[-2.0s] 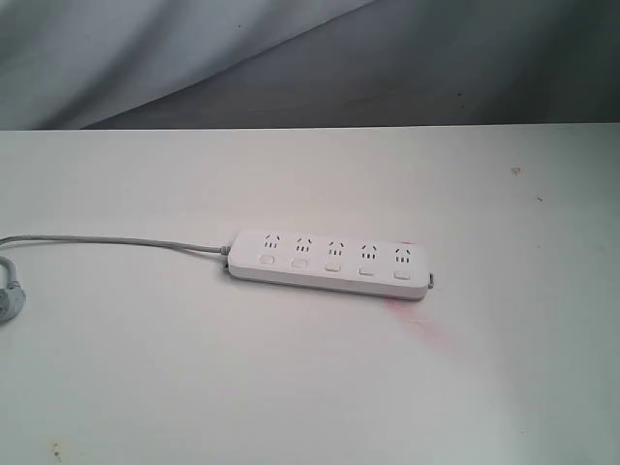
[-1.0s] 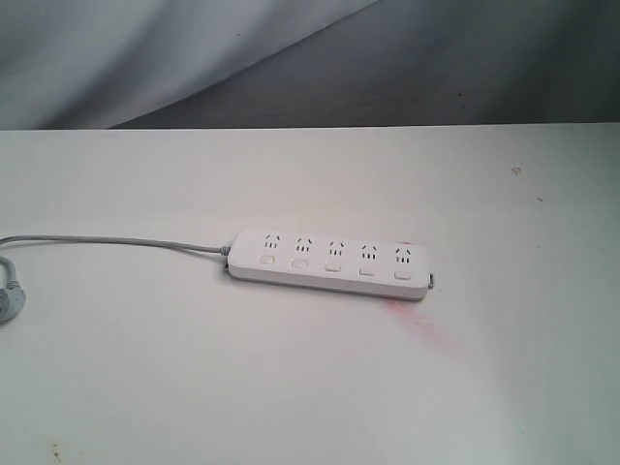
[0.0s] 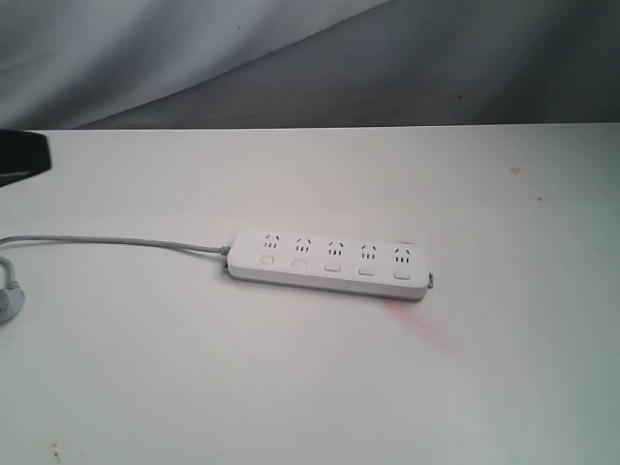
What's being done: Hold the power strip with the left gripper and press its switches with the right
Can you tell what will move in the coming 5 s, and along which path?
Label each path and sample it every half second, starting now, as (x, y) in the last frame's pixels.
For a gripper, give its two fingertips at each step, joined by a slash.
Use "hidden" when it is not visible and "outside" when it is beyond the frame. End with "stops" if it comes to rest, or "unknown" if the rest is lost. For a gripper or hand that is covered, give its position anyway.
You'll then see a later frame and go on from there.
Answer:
robot's left gripper: (87, 164)/(87, 164) (241, 198)/(241, 198) (289, 247)/(289, 247) (291, 250)/(291, 250) (289, 269)/(289, 269) stops
robot's right gripper: outside (483, 178)/(483, 178) (420, 210)/(420, 210) (417, 240)/(417, 240) (397, 246)/(397, 246) (402, 272)/(402, 272) (403, 277)/(403, 277) (400, 277)/(400, 277) (394, 283)/(394, 283) (382, 221)/(382, 221) (371, 256)/(371, 256)

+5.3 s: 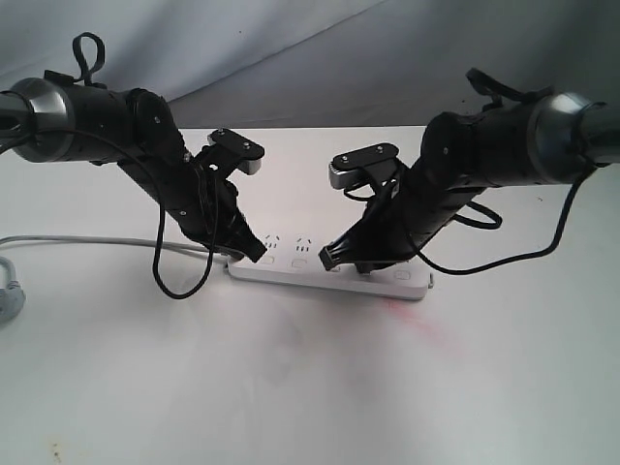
robot's right gripper: (360, 266)/(360, 266) (362, 267)/(362, 267) (366, 254)/(366, 254) (367, 268)/(367, 268) (366, 275)/(366, 275) (367, 285)/(367, 285) (360, 261)/(360, 261) (341, 245)/(341, 245) (337, 254)/(337, 254) (333, 260)/(333, 260) (332, 266)/(332, 266)

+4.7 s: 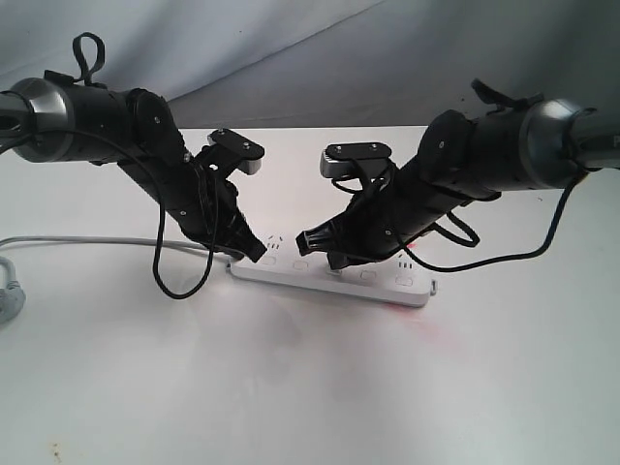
robot's left gripper: (289, 269)/(289, 269) (289, 269)/(289, 269) (289, 269)/(289, 269) (289, 269)/(289, 269) (289, 270)/(289, 270) (289, 270)/(289, 270) (292, 241)/(292, 241) (236, 183)/(236, 183) (72, 253)/(72, 253) outside outside
robot's right gripper: (332, 260)/(332, 260) (331, 265)/(331, 265) (332, 268)/(332, 268) (331, 279)/(331, 279) (328, 282)/(328, 282) (334, 258)/(334, 258) (440, 192)/(440, 192) (597, 196)/(597, 196) outside outside outside

